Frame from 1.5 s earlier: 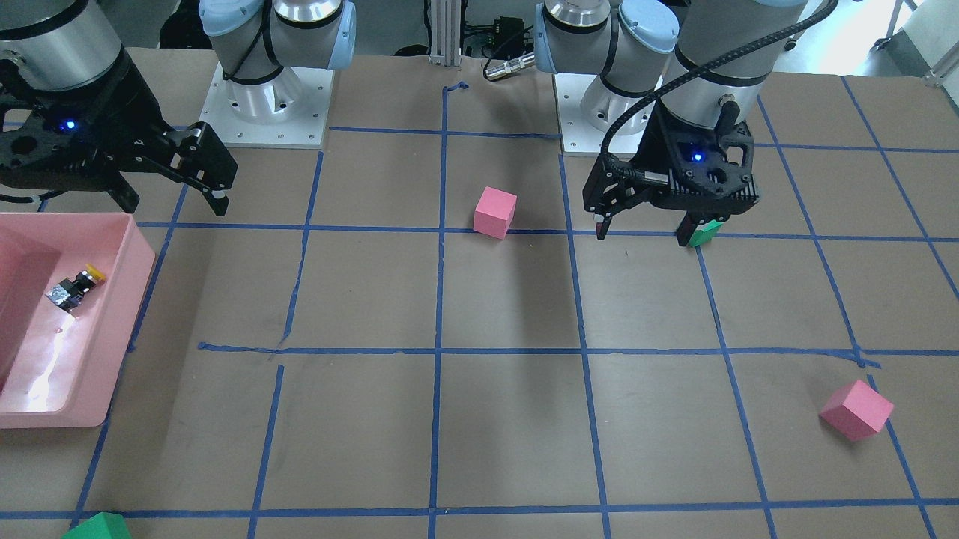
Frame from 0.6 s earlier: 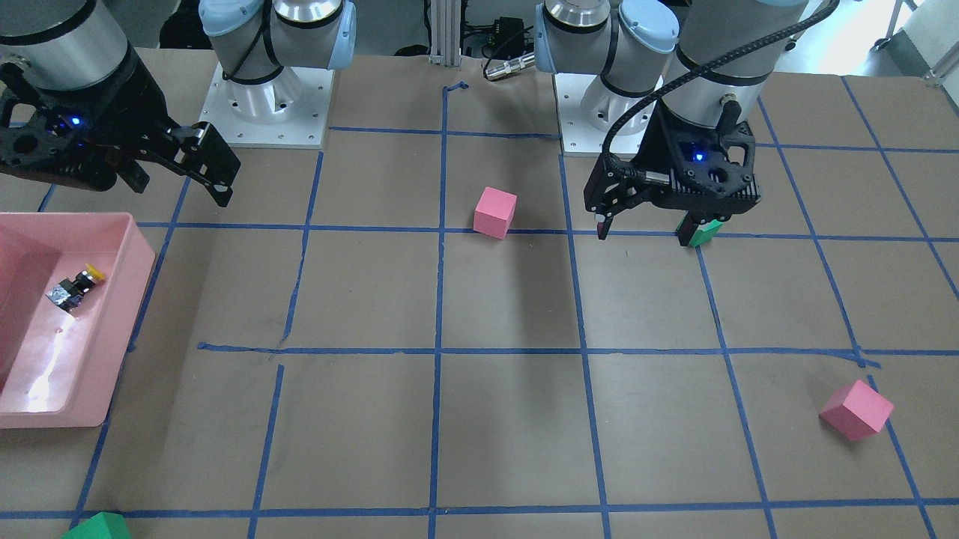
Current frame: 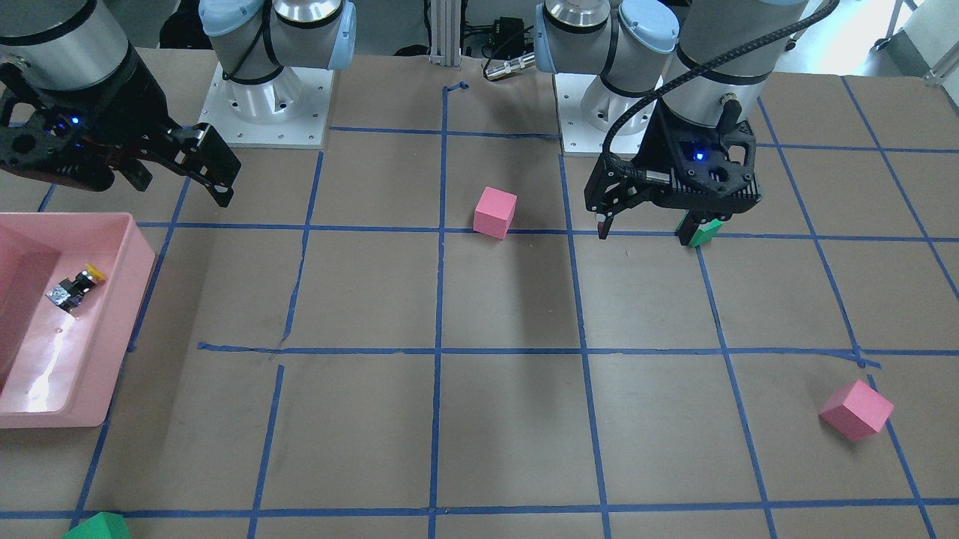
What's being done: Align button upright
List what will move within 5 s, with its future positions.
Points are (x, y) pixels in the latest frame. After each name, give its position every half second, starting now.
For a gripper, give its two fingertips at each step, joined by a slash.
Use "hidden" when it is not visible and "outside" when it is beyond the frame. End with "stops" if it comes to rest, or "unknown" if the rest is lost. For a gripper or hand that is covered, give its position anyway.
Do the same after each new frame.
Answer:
robot's right gripper: (225, 200)/(150, 185) (210, 206)/(136, 188) (100, 224)/(34, 198) (40, 265)/outside (44, 287)/outside (58, 303)/(16, 272) (84, 308)/(45, 277) (90, 307)/(53, 276) (95, 304)/(59, 273) (95, 306)/(63, 279) (82, 303)/(66, 288)

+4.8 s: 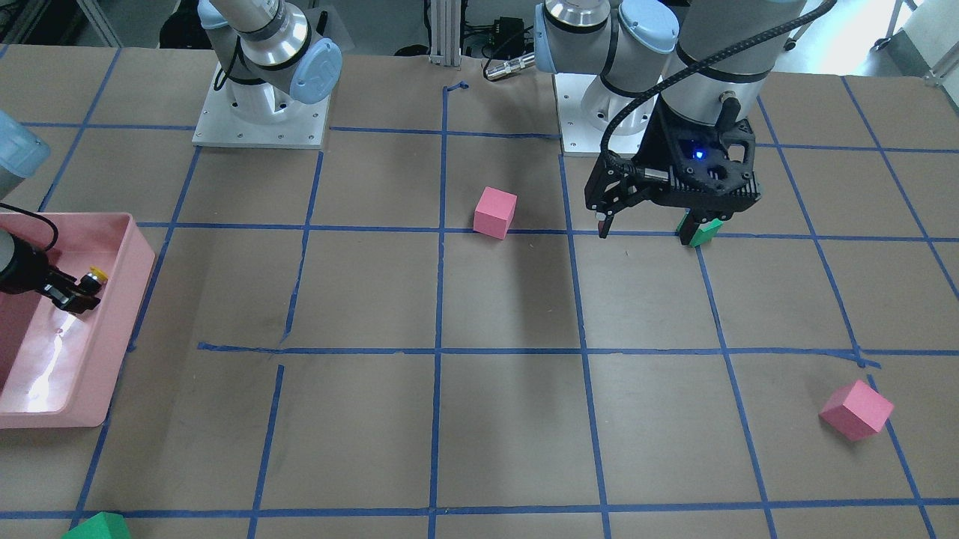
yellow-capped push button: (81, 289) (55, 286) (29, 283) (4, 280) (89, 311) (178, 343) (249, 373) (312, 399) (393, 424) hidden hidden
robot's right gripper: (87, 302)/(70, 287) (63, 307)/(47, 291) (21, 302)/(5, 285) outside (48, 313)/(19, 300) (173, 342)/(142, 333) (287, 375)/(257, 368) (356, 395)/(326, 390) (420, 415)/(392, 410) (446, 414)/(419, 410) (456, 410)/(429, 408)

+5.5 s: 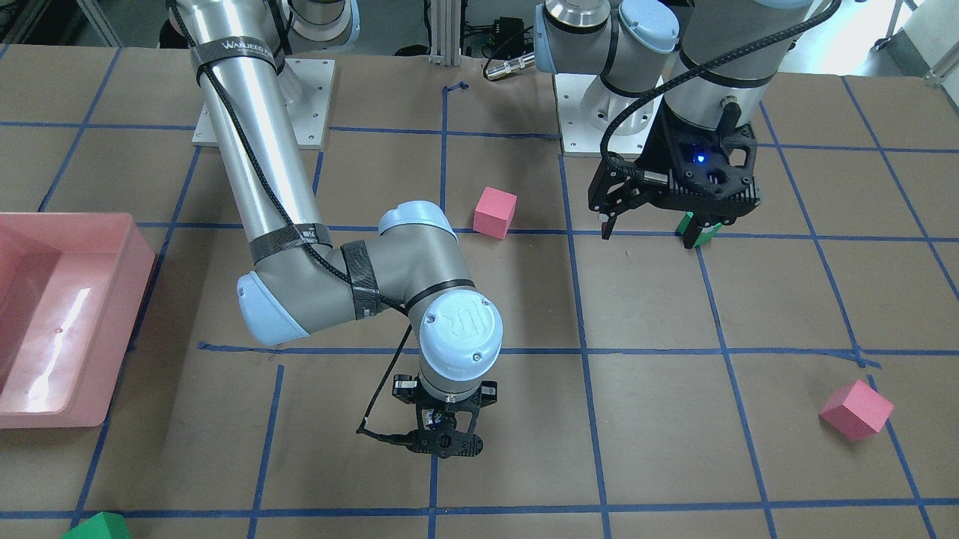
robot's left gripper: (683, 243)/(608, 236) (683, 243)/(608, 236) (682, 243)/(608, 235) (682, 243)/(607, 235) (677, 249)/(604, 241) (663, 281)/(593, 274) (625, 317)/(562, 310) (589, 350)/(529, 344) (542, 383)/(484, 379) (499, 398)/(446, 397) (473, 411)/(421, 406)
robot's right gripper: (452, 403)/(426, 401) (453, 401)/(427, 398) (459, 404)/(434, 402) (468, 405)/(428, 401) (470, 371)/(409, 366) (399, 324)/(333, 322) (298, 301)/(224, 294) (253, 258)/(173, 255) (243, 239)/(162, 237) (230, 216)/(149, 210) (234, 219)/(156, 209)

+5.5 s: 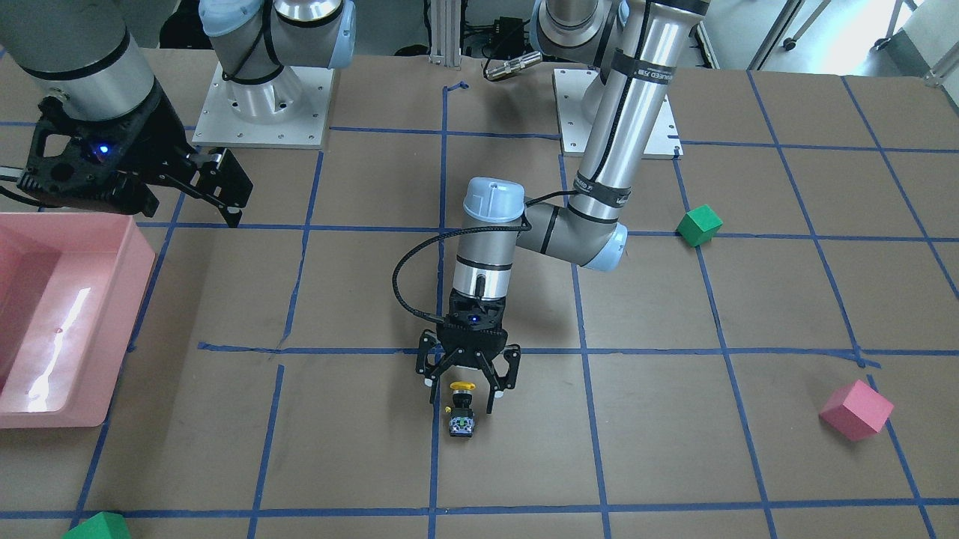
yellow-capped push button: (462, 409) (462, 409) (462, 409) (462, 408) (461, 402) (459, 388) (457, 375) hidden hidden hidden hidden
robot's left gripper: (486, 413)/(434, 405) (493, 405)/(443, 398) (488, 406)/(441, 399) (479, 408)/(449, 404) (472, 410)/(450, 407) (467, 410)/(442, 407) (472, 363)/(447, 361) (466, 333)/(443, 331) (467, 349)/(444, 347) stops

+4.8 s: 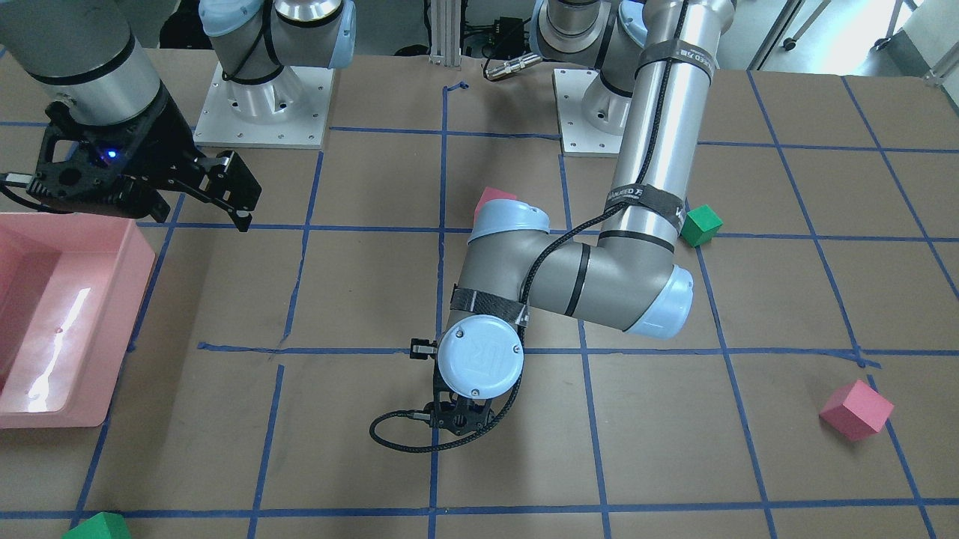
robot's left gripper: (469, 351)/(447, 349) (468, 350)/(445, 349) (482, 350)/(424, 346) (516, 328)/(451, 323) (549, 274)/(480, 262) (599, 260)/(531, 253) (631, 223)/(561, 218) (636, 226)/(566, 221) stops

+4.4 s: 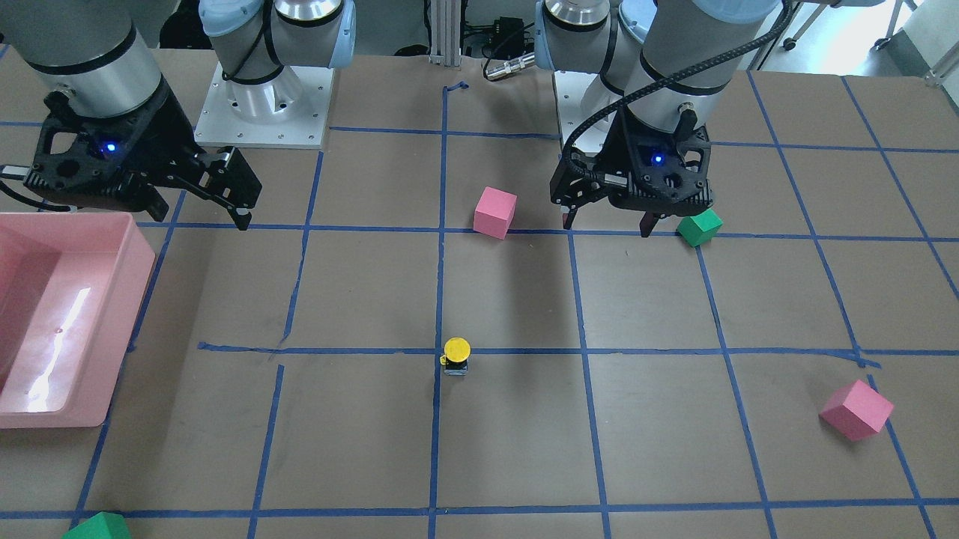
robot's right gripper: (244, 224)/(167, 216) (245, 225)/(168, 216) (241, 228)/(164, 219) (241, 229)/(165, 221) (255, 250)/(179, 243) (322, 289)/(249, 282) (320, 283)/(246, 276) (299, 256)/(225, 248) (289, 243)/(214, 236) (286, 238)/(210, 233) (282, 239)/(205, 234)

